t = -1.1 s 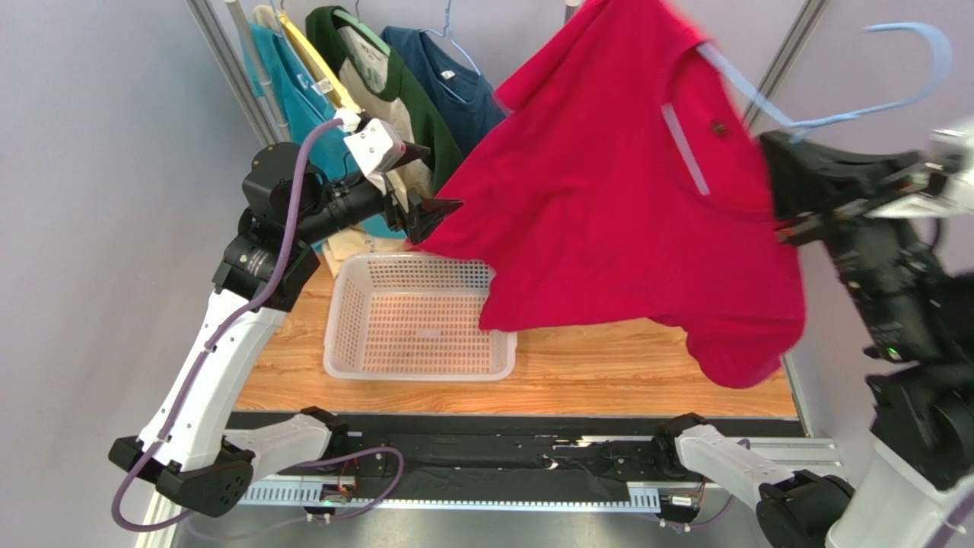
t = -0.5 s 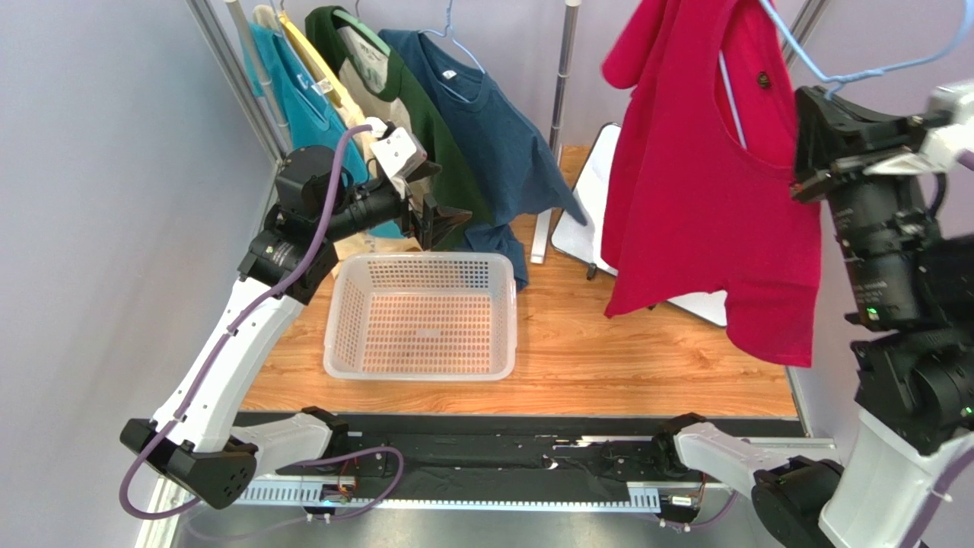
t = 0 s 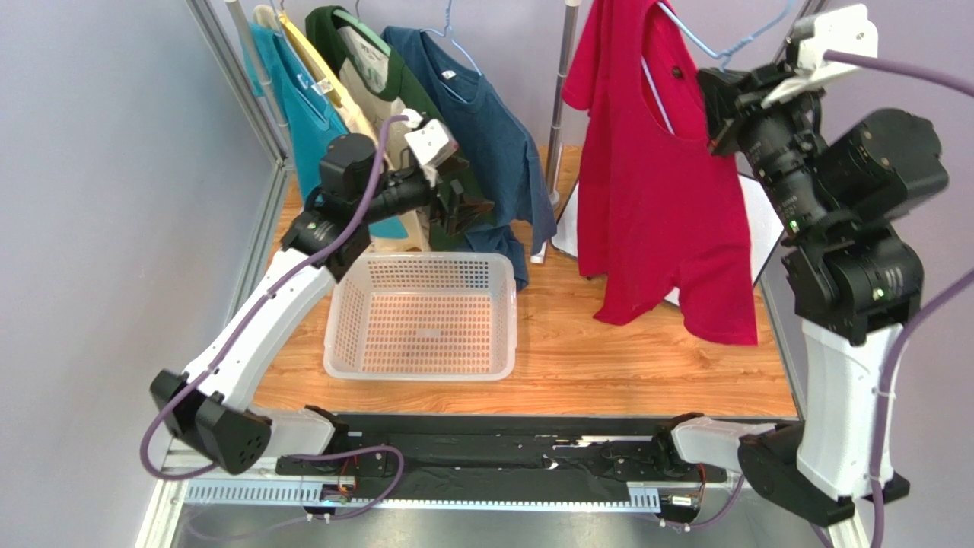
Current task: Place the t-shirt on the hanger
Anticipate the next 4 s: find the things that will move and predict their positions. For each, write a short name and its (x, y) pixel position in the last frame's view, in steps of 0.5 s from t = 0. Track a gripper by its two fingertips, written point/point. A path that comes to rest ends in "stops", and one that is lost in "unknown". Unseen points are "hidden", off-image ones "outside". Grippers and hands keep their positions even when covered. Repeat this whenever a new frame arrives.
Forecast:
red t-shirt: (664, 164) (617, 149) (606, 155) (579, 155) (562, 147) (538, 137) (536, 143) stops
light blue wire hanger: (700, 64) (685, 37) (662, 48) (593, 55) (565, 38) (536, 34) (536, 45) stops
dark blue t-shirt: (472, 149) (466, 149) (448, 134) (461, 134) stops
robot's left gripper: (471, 166)/(494, 202) (549, 127)/(573, 160) (486, 142)/(512, 163) (467, 137)/(497, 160) (464, 148)/(494, 171) (455, 168)/(485, 190) (448, 169)/(479, 192) (416, 178)/(450, 205) (346, 208)/(385, 224)
robot's right gripper: (705, 71)/(705, 71) (692, 39)/(692, 39) (669, 54)/(669, 54) (601, 57)/(601, 57) (576, 32)/(576, 32) (542, 39)/(542, 39) (529, 44)/(546, 36) (549, 45)/(602, 18) (613, 178)/(665, 152)

